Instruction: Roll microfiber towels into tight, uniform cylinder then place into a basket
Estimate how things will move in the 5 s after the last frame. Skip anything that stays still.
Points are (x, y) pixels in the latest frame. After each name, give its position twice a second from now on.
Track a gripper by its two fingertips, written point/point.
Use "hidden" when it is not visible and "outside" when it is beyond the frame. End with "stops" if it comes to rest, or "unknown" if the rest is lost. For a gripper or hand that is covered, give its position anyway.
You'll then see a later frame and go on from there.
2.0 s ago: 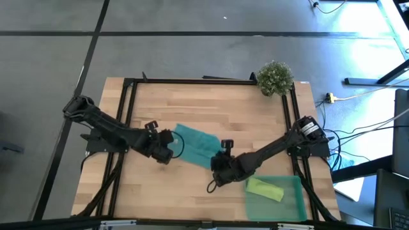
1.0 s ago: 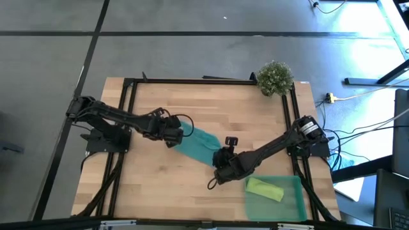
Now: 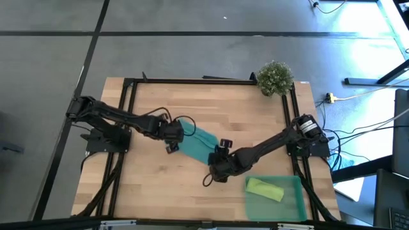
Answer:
teal microfiber towel: (195, 144) (195, 144) (192, 146) (191, 148) (190, 148) (190, 148) (190, 148) (192, 147) (191, 146) (186, 151) (179, 156)
robot's left gripper: (174, 132)/(175, 135) (172, 141)/(173, 144) (169, 134)/(170, 137) (173, 130)/(174, 133) (175, 140)/(175, 143) (177, 147)/(177, 150) (186, 148)/(186, 151) (187, 149)/(187, 152) (183, 150)/(183, 153) (182, 154)/(181, 157) (173, 159)/(172, 162)
robot's right gripper: (214, 161)/(216, 153) (212, 164)/(214, 157) (201, 179)/(202, 172) (198, 178)/(198, 171) (203, 164)/(204, 156) (212, 162)/(214, 156) (211, 178)/(211, 170) (209, 168)/(211, 161) (214, 167)/(215, 161) (217, 162)/(218, 156) (214, 164)/(215, 157)

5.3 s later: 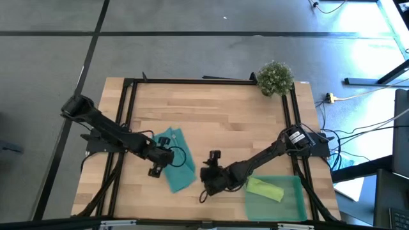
robot's left gripper: (169, 159)/(168, 163) (167, 165)/(166, 168) (169, 167)/(168, 170) (169, 167)/(168, 170) (170, 164)/(170, 167) (171, 162)/(170, 166) (171, 162)/(170, 165) (170, 162)/(170, 165) (171, 163)/(170, 167) (173, 167)/(172, 170) (172, 167)/(172, 170)
robot's right gripper: (203, 169)/(204, 162) (197, 172)/(196, 165) (198, 171)/(197, 165) (196, 176)/(194, 170) (194, 178)/(192, 172) (198, 188)/(195, 183) (198, 187)/(196, 182) (202, 182)/(200, 177) (199, 178)/(197, 172) (197, 178)/(196, 171) (200, 176)/(199, 169)

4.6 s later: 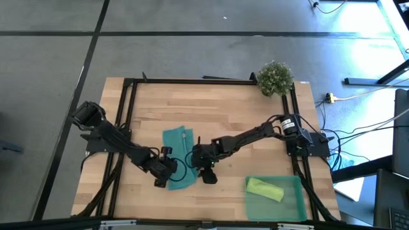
robot's left gripper: (173, 167)/(172, 170) (172, 167)/(172, 170) (172, 167)/(171, 170) (172, 167)/(171, 170) (172, 167)/(171, 170) (172, 166)/(171, 170) (168, 172)/(167, 176) (165, 176)/(164, 180) stops
robot's right gripper: (199, 177)/(197, 171) (200, 177)/(199, 170) (196, 183)/(194, 176) (194, 182)/(192, 175) (195, 186)/(193, 179) (199, 191)/(195, 185) (196, 188)/(193, 182) (191, 191)/(188, 184) (190, 187)/(187, 181) (191, 181)/(189, 176) (188, 176)/(188, 176)

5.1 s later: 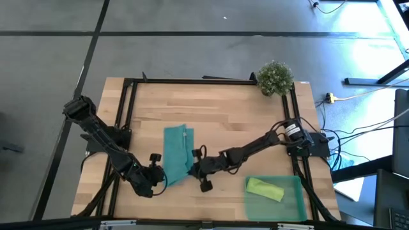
teal microfiber towel: (178, 153) (177, 145) (176, 137) (176, 137) (176, 137) (176, 136) (176, 135) (176, 133) (176, 132) (177, 141) (178, 160)
robot's left gripper: (165, 176)/(165, 179) (165, 176)/(165, 179) (172, 169)/(172, 173) (175, 163)/(175, 166) (175, 159)/(175, 162) (178, 160)/(178, 164) (177, 153)/(177, 153) (167, 137)/(167, 137) (165, 135)/(165, 135) (165, 157)/(165, 157) (164, 182)/(164, 182)
robot's right gripper: (187, 174)/(187, 174) (184, 147)/(184, 147) (184, 141)/(184, 141) (184, 141)/(184, 140) (184, 140)/(184, 140) (184, 140)/(184, 140) (184, 140)/(184, 140) (188, 136)/(188, 136) (189, 139)/(189, 139) (190, 159)/(190, 159) (194, 183)/(194, 183)

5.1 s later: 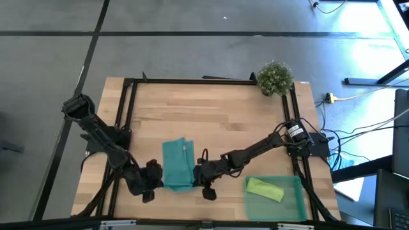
teal microfiber towel: (178, 165) (179, 158) (179, 151) (181, 146) (182, 146) (183, 145) (184, 144) (183, 142) (182, 141) (184, 145) (186, 150)
robot's left gripper: (163, 186)/(163, 186) (163, 169)/(163, 169) (167, 158)/(167, 158) (167, 146)/(167, 146) (167, 146)/(167, 146) (167, 146)/(167, 146) (171, 143)/(171, 143) (171, 143)/(171, 143) (170, 141)/(171, 143) (173, 138)/(174, 141) (175, 155)/(175, 159)
robot's right gripper: (194, 187)/(194, 187) (187, 166)/(187, 165) (191, 152)/(191, 152) (192, 152)/(192, 152) (192, 153)/(192, 152) (185, 151)/(186, 144) (187, 160)/(187, 154) (188, 150)/(189, 144) (189, 156)/(190, 150) (192, 163)/(191, 157) (190, 170)/(189, 163)

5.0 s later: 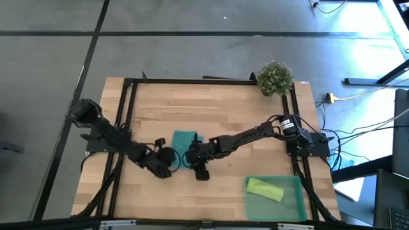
teal microfiber towel: (186, 150) (186, 156) (185, 159) (185, 160) (184, 158) (184, 159) (184, 159) (183, 157) (182, 153) (181, 150) (182, 146)
robot's left gripper: (175, 155)/(175, 159) (174, 162)/(174, 166) (175, 166)/(175, 169) (171, 172)/(170, 176) (169, 173)/(169, 176) (168, 170)/(168, 173) (169, 171)/(168, 173) (167, 173)/(167, 173) (167, 173)/(167, 173) (170, 168)/(170, 168) (174, 152)/(174, 152)
robot's right gripper: (190, 170)/(189, 163) (195, 162)/(195, 156) (192, 162)/(191, 155) (194, 183)/(192, 176) (196, 178)/(195, 171) (196, 173)/(195, 173) (192, 174)/(192, 174) (189, 167)/(189, 167) (192, 155)/(192, 155) (195, 154)/(195, 154) (196, 154)/(196, 154)

